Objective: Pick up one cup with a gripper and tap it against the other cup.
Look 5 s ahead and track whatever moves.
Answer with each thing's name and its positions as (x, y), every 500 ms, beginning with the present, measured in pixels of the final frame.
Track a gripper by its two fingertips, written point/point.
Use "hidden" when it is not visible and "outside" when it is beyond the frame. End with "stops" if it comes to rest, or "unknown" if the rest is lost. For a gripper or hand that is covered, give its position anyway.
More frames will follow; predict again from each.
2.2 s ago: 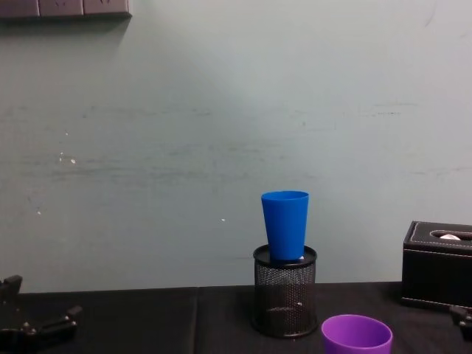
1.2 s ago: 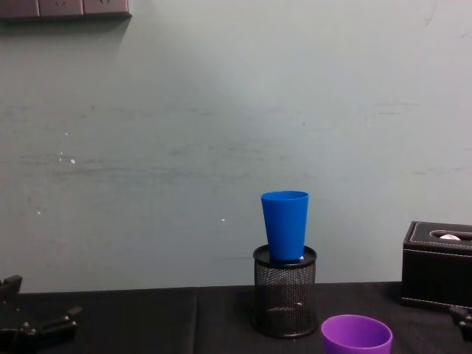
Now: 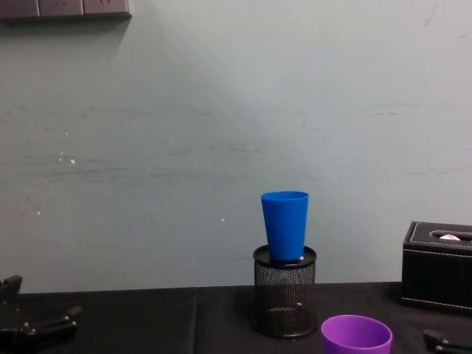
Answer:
robot's right gripper: (429, 340)/outside outside/(467, 317) outside/(441, 329) outside/(412, 332) outside/(403, 336) outside/(392, 331) outside/(373, 332) outside/(369, 334) outside/(363, 336) stops

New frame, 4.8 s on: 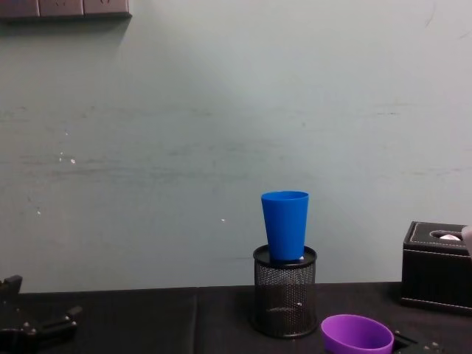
purple plastic cup: (355, 353) (357, 353) (366, 320) (381, 286) (383, 283) (382, 284) (376, 274) (363, 256) (346, 235) (334, 221) (320, 216)
robot's right gripper: outside/(362, 337) outside/(364, 333) (331, 315)/(370, 294) (347, 273)/(389, 258) (349, 270)/(391, 255) (348, 271)/(390, 256) (346, 269)/(387, 254) (334, 242)/(373, 229) (318, 224)/(355, 212) (307, 211)/(343, 199) (294, 207)/(329, 194)

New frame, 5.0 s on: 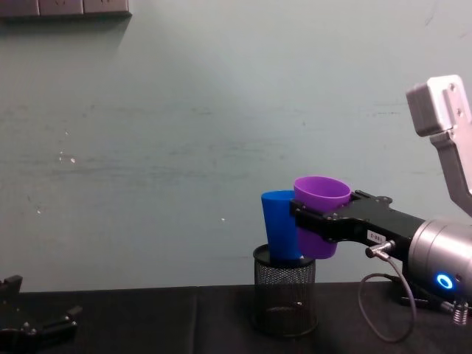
purple plastic cup: (320, 216) (315, 213) (310, 211) (307, 210) (307, 209) (307, 209) (310, 213) (316, 217) (323, 222) (334, 237) (343, 249)
robot's right gripper: (294, 207)/(329, 194) (291, 205)/(326, 194) (285, 200)/(319, 188) (283, 200)/(317, 189) (282, 200)/(316, 188) (283, 200)/(316, 188) (285, 203)/(319, 191) (289, 206)/(323, 194) (298, 209)/(334, 196) (305, 228)/(342, 214) (316, 240)/(352, 225)

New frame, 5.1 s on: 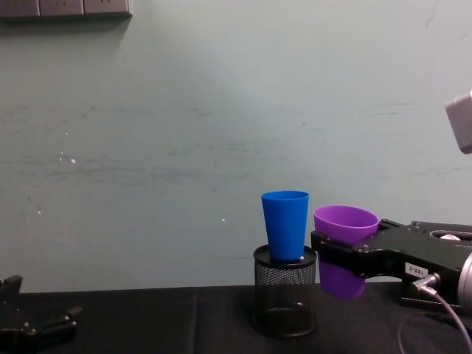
purple plastic cup: (344, 251) (344, 251) (344, 251) (348, 253) (358, 260) (367, 279) (366, 304) (370, 327) (367, 344) (366, 350) (365, 353)
robot's right gripper: (315, 240)/(352, 225) (315, 240)/(352, 225) (314, 239)/(351, 225) (319, 241)/(356, 227) (327, 249)/(365, 234) (334, 265)/(372, 250) (333, 291)/(371, 275) (338, 315)/(376, 299) (336, 335)/(373, 316) (334, 347)/(371, 328) (333, 353)/(371, 335)

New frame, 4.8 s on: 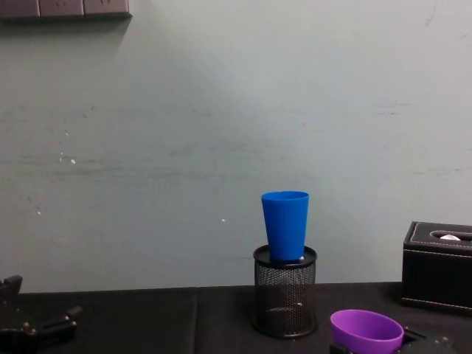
robot's right gripper: (333, 351)/(371, 332) outside/(371, 335) (334, 353)/(371, 335) (334, 353)/(371, 334) (334, 353)/(371, 334) outside/(377, 332) outside/(379, 332) (329, 340)/(380, 315) (325, 311)/(378, 286) (331, 287)/(385, 265) (363, 279)/(419, 262)

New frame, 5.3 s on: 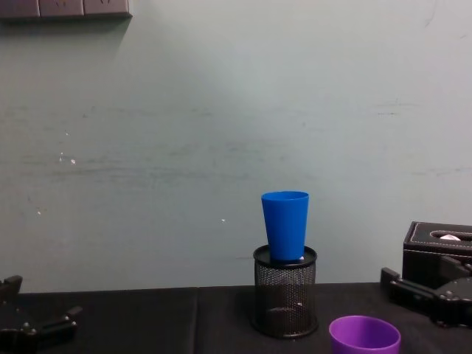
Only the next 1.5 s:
robot's right gripper: (384, 278)/(441, 264) (410, 295)/(469, 283) (419, 317)/outside (418, 316)/outside

